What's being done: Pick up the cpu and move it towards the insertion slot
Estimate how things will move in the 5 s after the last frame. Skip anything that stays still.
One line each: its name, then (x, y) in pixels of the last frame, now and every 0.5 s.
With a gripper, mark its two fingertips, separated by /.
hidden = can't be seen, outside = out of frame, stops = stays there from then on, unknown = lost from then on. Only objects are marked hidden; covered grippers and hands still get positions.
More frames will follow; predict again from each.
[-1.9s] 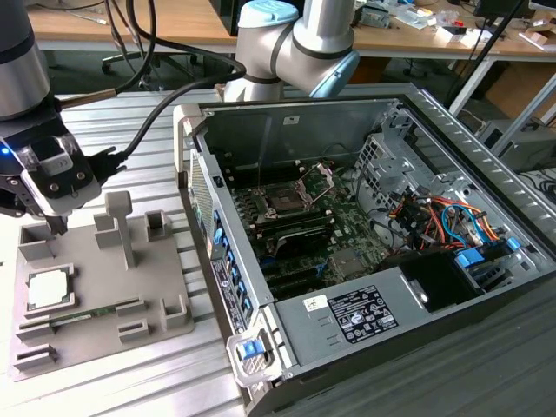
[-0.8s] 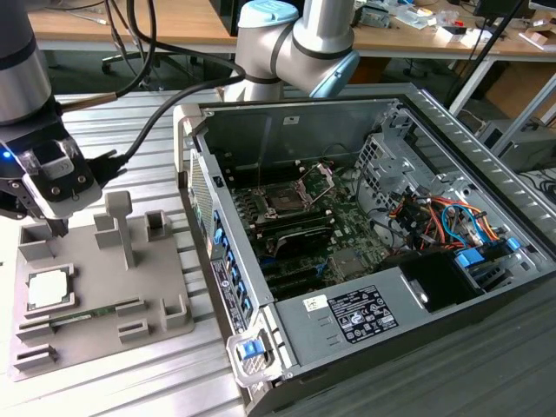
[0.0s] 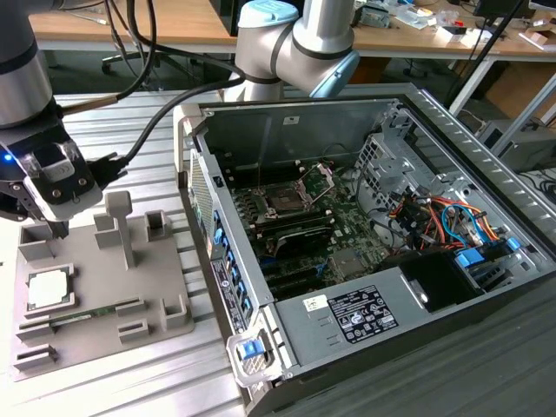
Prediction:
gripper: (68, 235)/(67, 235) (68, 237)/(68, 237) (69, 238)/(68, 238) (69, 239)/(69, 239) (69, 240)/(69, 240) (70, 241)/(69, 241) (70, 243)/(70, 243) stops

